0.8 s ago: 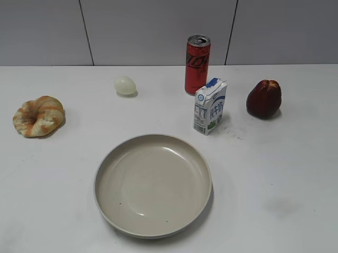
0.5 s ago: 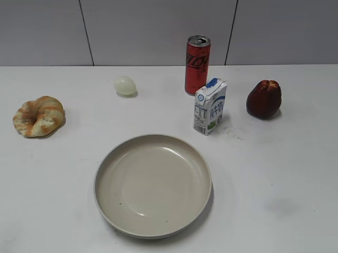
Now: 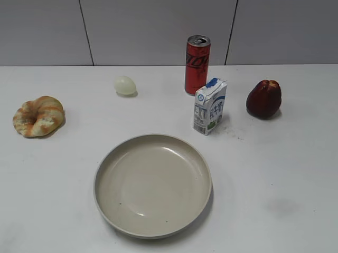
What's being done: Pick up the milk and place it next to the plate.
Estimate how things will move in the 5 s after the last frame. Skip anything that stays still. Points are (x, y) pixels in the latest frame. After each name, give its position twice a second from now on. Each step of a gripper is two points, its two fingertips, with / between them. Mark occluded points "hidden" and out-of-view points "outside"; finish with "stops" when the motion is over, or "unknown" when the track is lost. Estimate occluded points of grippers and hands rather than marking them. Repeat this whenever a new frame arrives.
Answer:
white and blue milk carton: (210, 106) (210, 106) (210, 106) (210, 106) (210, 106) (209, 106) (207, 105) (203, 100) (176, 78) (123, 79) (74, 82)
robot's left gripper: outside outside (89, 43)/(118, 53) (179, 62)/(205, 72) (196, 85)/(220, 95) (199, 102)/(218, 110) (204, 102)/(215, 107) (202, 99)/(213, 104) (174, 71)/(186, 77) (110, 49)/(124, 53) (70, 73)/(86, 78)

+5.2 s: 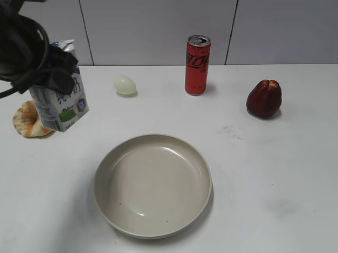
white and blue milk carton: (59, 87) (52, 121) (55, 134) (71, 150) (79, 159) (77, 158) (76, 158) (79, 161) stops
robot's left gripper: (52, 84)/(69, 87) (44, 124)/(61, 125) (42, 132)/(58, 132) (68, 154)/(84, 154) (76, 158)/(91, 158) (77, 158)/(92, 157) (70, 159)/(86, 158) (59, 159)/(90, 157) (34, 112)/(70, 107) outside outside

